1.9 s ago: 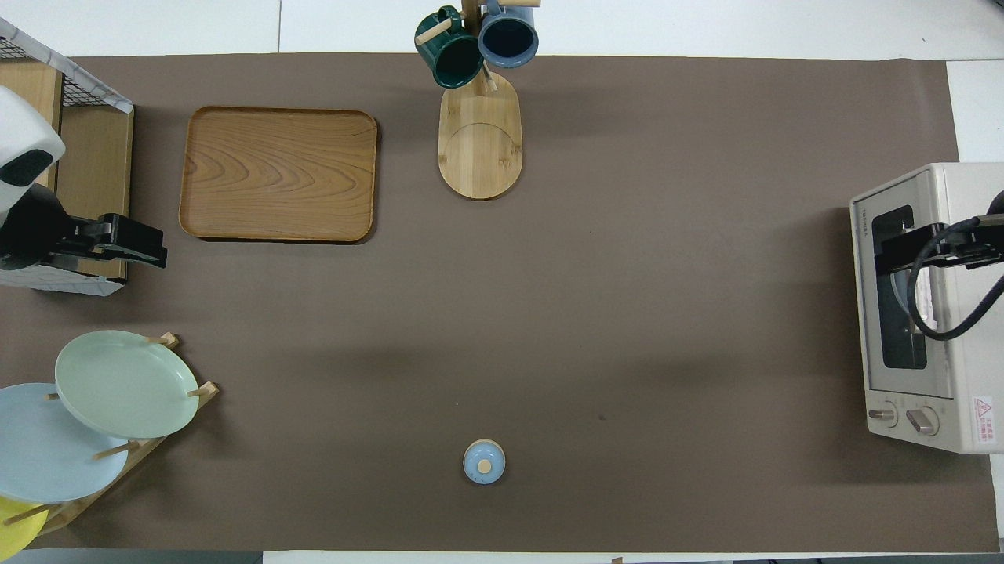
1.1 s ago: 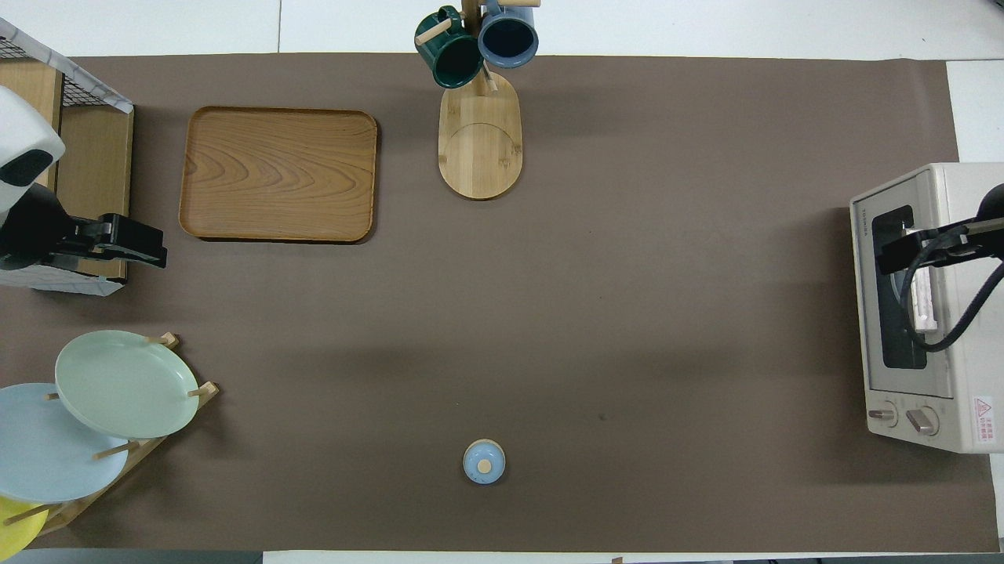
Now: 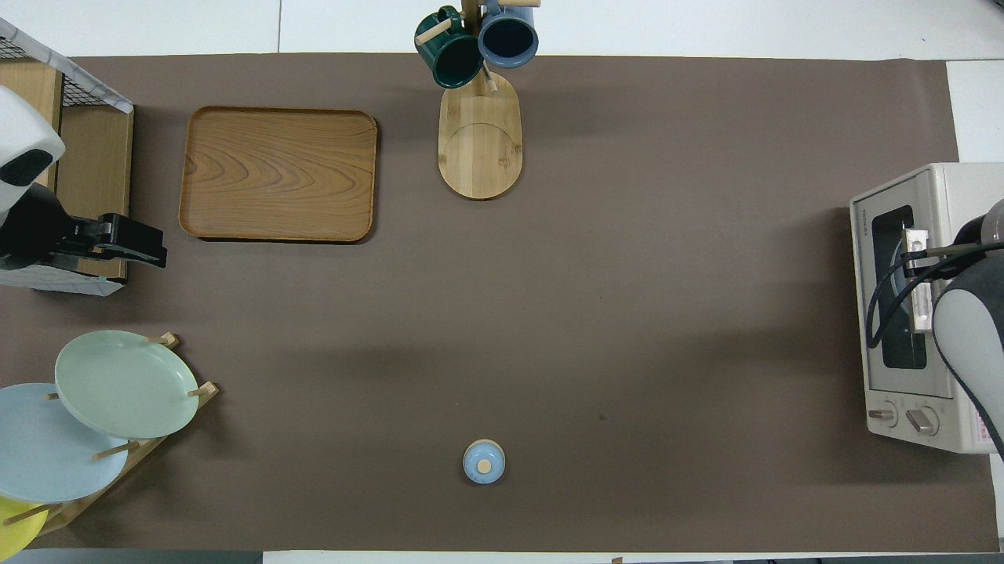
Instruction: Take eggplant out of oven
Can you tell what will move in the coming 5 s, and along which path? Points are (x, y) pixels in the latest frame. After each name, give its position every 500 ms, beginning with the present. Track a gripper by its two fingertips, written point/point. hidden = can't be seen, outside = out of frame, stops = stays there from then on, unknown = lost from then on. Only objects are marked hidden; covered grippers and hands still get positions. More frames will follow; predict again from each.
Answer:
toaster oven door: (900, 285) (899, 285) (864, 287) (832, 290) (816, 293) stops
light blue plate: hidden hidden hidden hidden (922, 279) hidden hidden hidden (878, 266) hidden (628, 271)
robot's right gripper: (928, 273)/(927, 273) (922, 287)/(921, 287) (870, 288)/(869, 288) (779, 275)/(778, 275) (756, 276)/(755, 276) (744, 268)/(743, 268) (817, 270)/(782, 274) (839, 279)/(805, 285) (828, 286)/(825, 286) (742, 265)/(740, 266) (572, 288)/(570, 288)

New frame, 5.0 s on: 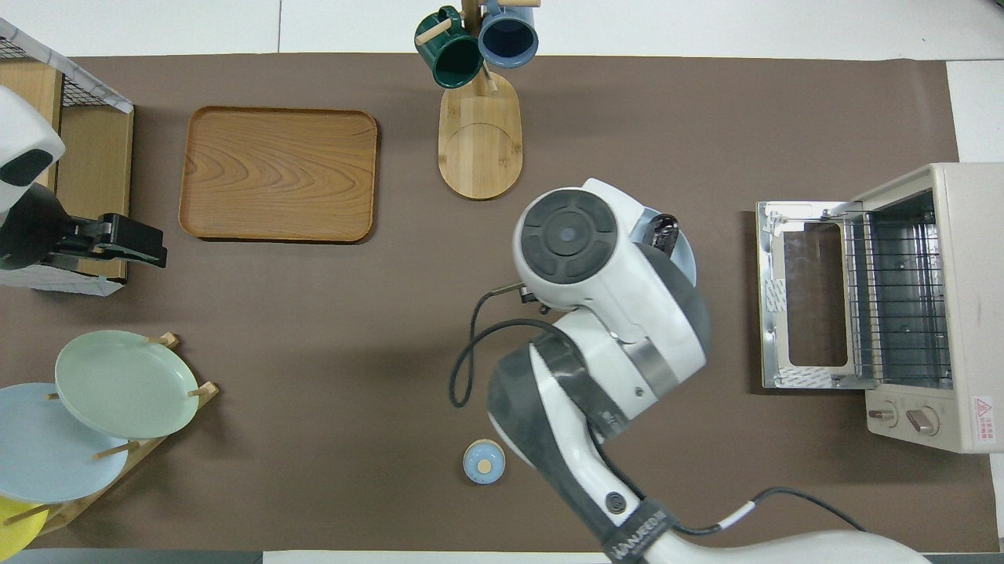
toaster oven door: (813, 295) (813, 295) (813, 295) (813, 295) (813, 295) (813, 295) (813, 295) (813, 294) (821, 292) (853, 288) (898, 285)
light blue plate: (632, 271) (543, 279) (501, 288) (486, 304) stops
dark purple eggplant: (662, 271) (570, 282) (524, 291) (504, 312) hidden hidden (502, 313) (502, 313) (502, 313) (502, 313) (487, 304)
robot's left gripper: (156, 256)/(73, 259) (156, 256)/(73, 259) (156, 256)/(73, 259) (156, 255)/(73, 259) (156, 255)/(72, 258) (171, 253)/(88, 254) (300, 257)/(228, 250) (470, 299)/(410, 285) (520, 317)/(466, 305) (525, 321)/(474, 308) (507, 317)/(490, 313)
robot's right gripper: (579, 288)/(577, 288) (485, 295)/(483, 296) (449, 300)/(447, 300) (437, 311)/(423, 312) (505, 278)/(492, 278) (659, 277)/(658, 278) (733, 298)/(733, 298) (747, 305)/(746, 305) (764, 300)/(764, 300) (832, 291)/(831, 291) (911, 292)/(908, 293)

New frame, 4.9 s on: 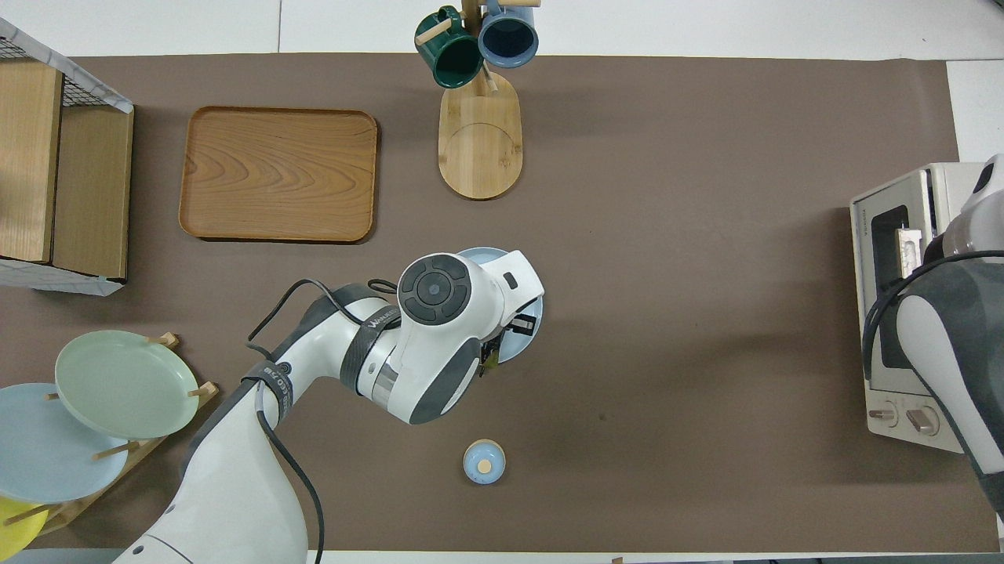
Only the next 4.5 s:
dark purple eggplant: (502, 313) (419, 259) (326, 211) (264, 179) stops
robot's left gripper: (510, 318)/(489, 313) (467, 286)/(450, 283) (317, 206)/(299, 209) (266, 178)/(249, 183) (273, 167)/(237, 174) (220, 159)/(156, 172) (148, 229)/(67, 240) (161, 262)/(81, 271) (153, 257)/(71, 267) (150, 255)/(67, 264)
robot's right gripper: (910, 290)/(909, 290) (936, 281)/(905, 291) (954, 252)/(872, 271) stops

